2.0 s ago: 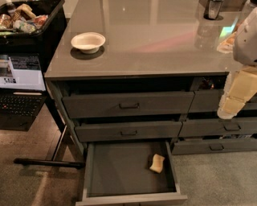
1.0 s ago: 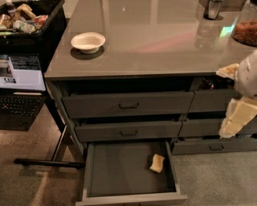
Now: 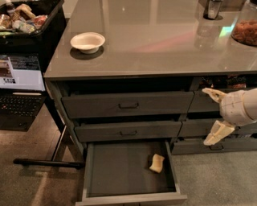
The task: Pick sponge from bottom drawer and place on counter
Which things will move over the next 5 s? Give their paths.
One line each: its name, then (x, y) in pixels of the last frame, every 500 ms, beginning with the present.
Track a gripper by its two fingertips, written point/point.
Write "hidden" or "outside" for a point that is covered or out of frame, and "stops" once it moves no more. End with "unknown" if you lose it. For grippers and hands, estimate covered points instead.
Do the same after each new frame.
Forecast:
robot gripper: (203, 90)/(206, 143) (199, 94)/(202, 145) (197, 97)/(200, 147) (196, 107)/(199, 154) (195, 117)/(197, 161) (188, 127)/(189, 167) (182, 135)/(183, 173) (179, 135)/(180, 173) (172, 138)/(174, 174) (166, 143)/(168, 178) (160, 148)/(162, 181)

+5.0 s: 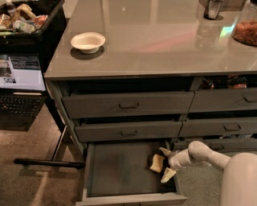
robot gripper: (160, 148)/(162, 181) (159, 148)/(160, 181) (156, 148)/(157, 180) (156, 148)/(156, 179) (158, 148)/(157, 177) (158, 148)/(156, 177) (157, 148)/(155, 177) (157, 149)/(155, 176) (156, 152)/(154, 172) (156, 157)/(154, 169) (154, 159)/(153, 167)

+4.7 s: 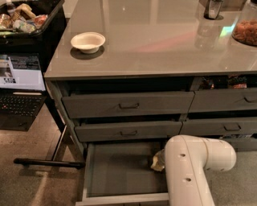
yellow sponge: (157, 163) (155, 162) (153, 162) (151, 160) (152, 159) (152, 157) (161, 148) (173, 142) (179, 147) (178, 139) (179, 125)
robot gripper: (155, 158)/(154, 167) (154, 159)/(152, 167) (152, 161)/(151, 167) (152, 161)/(150, 167) (153, 160)/(152, 165) (155, 158)/(154, 163) (167, 150)/(166, 155) (180, 144)/(180, 150) (188, 148)/(187, 155) (187, 145)/(186, 151) (188, 132)/(187, 139)

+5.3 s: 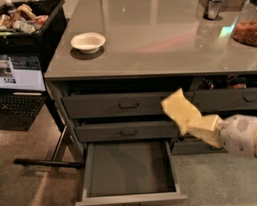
yellow sponge: (181, 111) (174, 89) (183, 83) (192, 69) (197, 49) (179, 45) (157, 39) (139, 40) (135, 43) (137, 46) (139, 53)
robot gripper: (190, 120)/(188, 128) (182, 101)/(180, 107) (188, 95)/(186, 102) (196, 81)/(193, 88) (201, 59)/(199, 66) (182, 53)/(180, 59) (159, 45)/(157, 52) (141, 43)/(140, 50) (137, 45)/(136, 52) (136, 44)/(139, 57) (131, 35)/(146, 68)

